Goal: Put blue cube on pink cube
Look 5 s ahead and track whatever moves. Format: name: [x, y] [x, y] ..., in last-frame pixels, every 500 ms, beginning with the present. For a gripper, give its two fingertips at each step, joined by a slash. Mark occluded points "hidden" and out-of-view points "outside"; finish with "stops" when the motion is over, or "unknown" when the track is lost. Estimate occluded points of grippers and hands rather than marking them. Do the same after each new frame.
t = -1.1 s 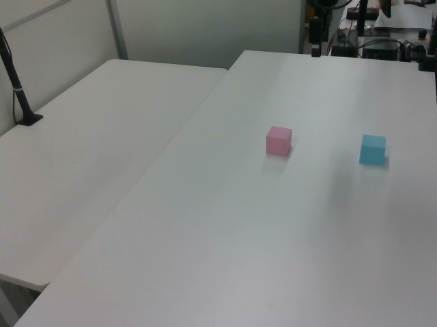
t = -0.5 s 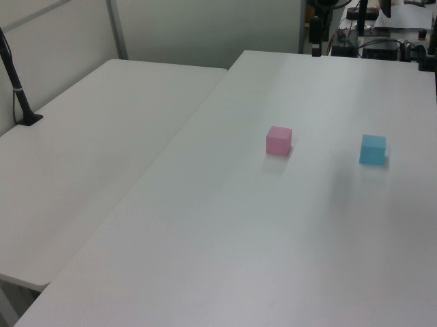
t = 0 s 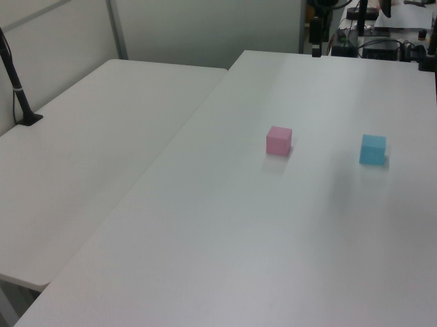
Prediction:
blue cube: [373, 150] [373, 150] [373, 150] [373, 150] [373, 150] [373, 150] [373, 150] [373, 149] [375, 135] [381, 90] [377, 52]
gripper: [324, 43]/[317, 57] [340, 38]/[334, 52] [380, 35]/[375, 50] [401, 41]/[399, 57] [393, 85]/[393, 101] [386, 117]/[387, 135] [377, 135]/[378, 153] [374, 142]/[375, 157] [374, 133]/[375, 144] [383, 82]/[384, 92] [379, 47]/[380, 55]

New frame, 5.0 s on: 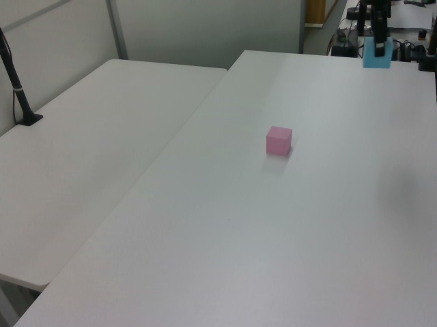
blue cube: [378, 52] [334, 65] [295, 91] [282, 113] [279, 118] [277, 120] [277, 123] stops
gripper: [379, 47]/[380, 56] [334, 57]/[333, 65] [296, 87]/[293, 97] [284, 108]/[280, 118] [285, 114]/[280, 125] [282, 113]/[276, 125] [283, 114]/[276, 127] [286, 97]/[276, 112] [311, 55]/[300, 70] [321, 43]/[309, 57] [329, 38]/[319, 52]

